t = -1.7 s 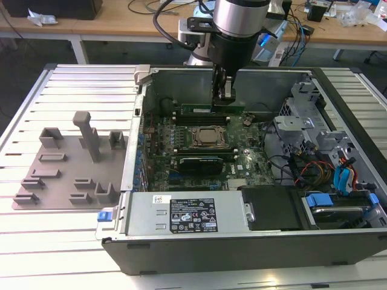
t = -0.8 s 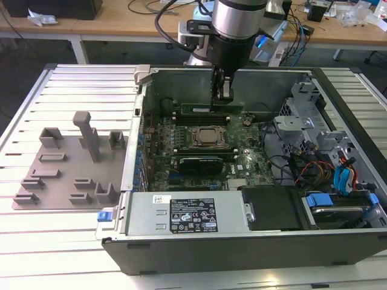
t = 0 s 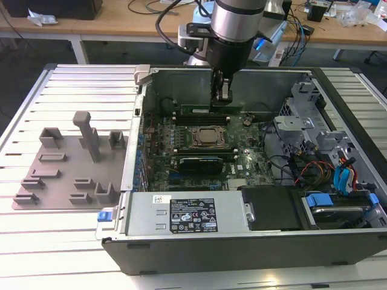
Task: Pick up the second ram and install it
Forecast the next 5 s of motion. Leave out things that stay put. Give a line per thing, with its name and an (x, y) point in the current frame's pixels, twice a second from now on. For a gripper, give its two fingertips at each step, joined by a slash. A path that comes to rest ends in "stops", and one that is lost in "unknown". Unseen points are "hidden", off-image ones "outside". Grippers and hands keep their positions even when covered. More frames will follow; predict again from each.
green RAM stick: (211, 111) (211, 115) (211, 119) (212, 123) (212, 125) (212, 132) (209, 140) (207, 146) stops
gripper: (211, 114)/(211, 115) (210, 115)/(210, 116) (211, 123)/(211, 124) (211, 129)/(211, 130) (211, 129)/(211, 130) (211, 136)/(211, 137) (207, 146)/(207, 147) (207, 151)/(207, 152) stops

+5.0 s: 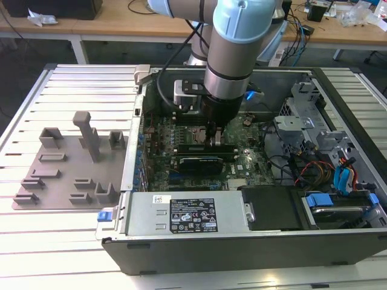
gripper: (206, 153)/(206, 155) (206, 154)/(206, 155) (205, 153)/(206, 157) (207, 141)/(208, 141) (208, 141)/(208, 141) (222, 145)/(222, 145) (226, 151)/(226, 151) (225, 151)/(225, 151) (217, 151)/(217, 151) (196, 152)/(196, 152) (192, 150)/(192, 150)

